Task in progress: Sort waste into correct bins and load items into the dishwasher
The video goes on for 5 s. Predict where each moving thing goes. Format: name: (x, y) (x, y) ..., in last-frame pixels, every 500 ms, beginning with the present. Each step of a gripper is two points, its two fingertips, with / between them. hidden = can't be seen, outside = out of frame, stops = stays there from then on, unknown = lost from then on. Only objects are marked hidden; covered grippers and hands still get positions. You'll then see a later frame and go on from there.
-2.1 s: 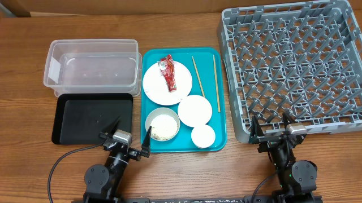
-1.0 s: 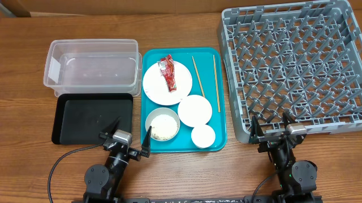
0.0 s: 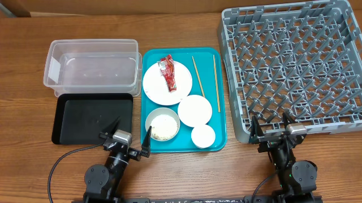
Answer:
white cup: (203, 136) (203, 136) (203, 136) (203, 136) (203, 136) (203, 136) (203, 139) (201, 112) (203, 111) (204, 111) (237, 109)
robot's left gripper: (121, 117)/(150, 127) (121, 117)/(150, 127) (138, 117)/(163, 137) (134, 116)/(161, 136) (164, 107)/(180, 122) (181, 131)/(198, 138) (190, 134)/(190, 134) (189, 106)/(189, 106) (191, 110)/(191, 110) (192, 110)/(191, 112) (182, 112)/(189, 113)
robot's right gripper: (254, 116)/(283, 113) (254, 116)/(283, 113) (242, 123)/(264, 114) (247, 123)/(270, 115) (238, 110)/(261, 108) (236, 112)/(260, 114) (236, 114)/(260, 115) (223, 121)/(238, 110) (205, 132)/(210, 116) (205, 127)/(208, 116) (252, 117)/(266, 120)

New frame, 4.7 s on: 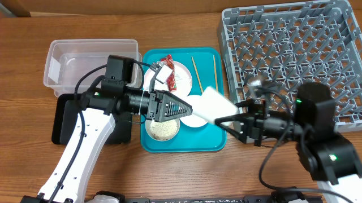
white cup: (215, 107) (252, 110) (253, 115) (255, 117) stops
grey bowl: (162, 124) (162, 124) (162, 124) (162, 124) (158, 126) (143, 122) (130, 114) (124, 112) (122, 111) (124, 110) (150, 116)
white rice: (163, 127) (163, 127) (163, 127) hidden hidden (144, 125) (124, 124) (116, 127) (114, 129) (114, 129) (113, 125)
robot's left gripper: (191, 109)/(192, 111) (177, 115)/(185, 115) (171, 118)/(180, 119) (172, 128)/(186, 132) (174, 136)/(174, 136) (161, 119)/(162, 119) (128, 105)/(128, 105) (118, 102)/(118, 102) (116, 104)/(116, 104) (117, 105)/(117, 105) (152, 112)/(152, 112)
robot's right gripper: (219, 120)/(224, 110) (261, 122)/(275, 128) (251, 118)/(275, 129) (252, 100)/(276, 110) stops

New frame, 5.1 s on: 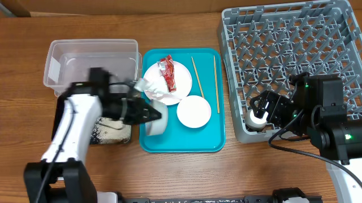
grey bowl: (157, 118) (167, 134) stops
red wrapper: (168, 73) (168, 73) (168, 73) hidden hidden (103, 80) (95, 80) (95, 80) hidden hidden hidden
robot's left gripper: (159, 115)/(159, 115) (171, 134)/(179, 135) (160, 80)/(179, 80) (169, 83)/(175, 83) (160, 71)/(160, 71) (118, 65)/(131, 61) (160, 83)/(175, 81) (165, 86)/(165, 86) (109, 64)/(121, 59) (106, 68)/(121, 64) (102, 84)/(137, 81)

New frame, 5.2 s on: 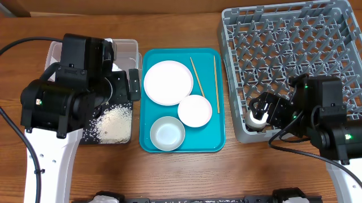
pale pink bowl: (195, 111) (195, 111) (195, 111) (195, 111) (195, 111) (195, 111) (195, 111) (195, 111) (195, 111) (198, 110) (231, 82)
robot's left gripper: (102, 86)/(138, 82) (102, 86)/(138, 82) (97, 80)/(135, 77) (95, 87)/(133, 91) (112, 114)/(143, 121) (121, 118)/(150, 126) stops
robot's right gripper: (250, 105)/(277, 115) (250, 105)/(277, 115) (250, 105)/(277, 115) (250, 105)/(277, 115) (250, 105)/(277, 115) (250, 105)/(277, 115) (250, 105)/(277, 115) (229, 103)/(252, 108) (199, 117)/(219, 122) (212, 124)/(214, 125) (232, 84)/(232, 84)

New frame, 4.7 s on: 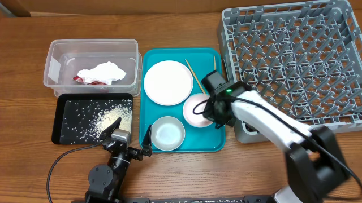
grey bowl: (167, 134) (167, 134) (167, 134) (167, 134) (167, 134) (167, 134) (167, 134) (167, 134) (177, 133) (264, 57) (330, 54)
pale pink bowl: (200, 110) (252, 63) (294, 51) (300, 56) (285, 60) (277, 68) (260, 80) (256, 83) stops
robot's right gripper: (216, 118)/(216, 118) (272, 72)/(272, 72) (316, 61)/(316, 61) (318, 73)/(318, 73) (296, 75)/(297, 75) (289, 83)/(291, 83) (246, 78)/(256, 79) (179, 127)/(190, 125) (189, 139)/(189, 139) (275, 62)/(275, 62) (347, 72)/(347, 72)

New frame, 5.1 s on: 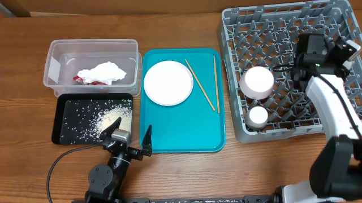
grey bowl: (342, 58) (321, 63) hidden hidden (290, 77) (290, 77) (290, 77) hidden (290, 77) stops
pale pink plate: (169, 83) (169, 83) (169, 83) (169, 83) (167, 85) (167, 97) (203, 58) (277, 8) (276, 23) (274, 31) (273, 33)
robot's right gripper: (346, 74)/(346, 74) (328, 77)/(328, 77) (298, 82)/(309, 84) (211, 77)/(224, 78) (181, 93)/(193, 95) (193, 99)/(193, 99) (234, 65)/(234, 65) (305, 30)/(305, 30) (303, 28)/(303, 28) (277, 35)/(297, 33) (196, 80)/(215, 72)

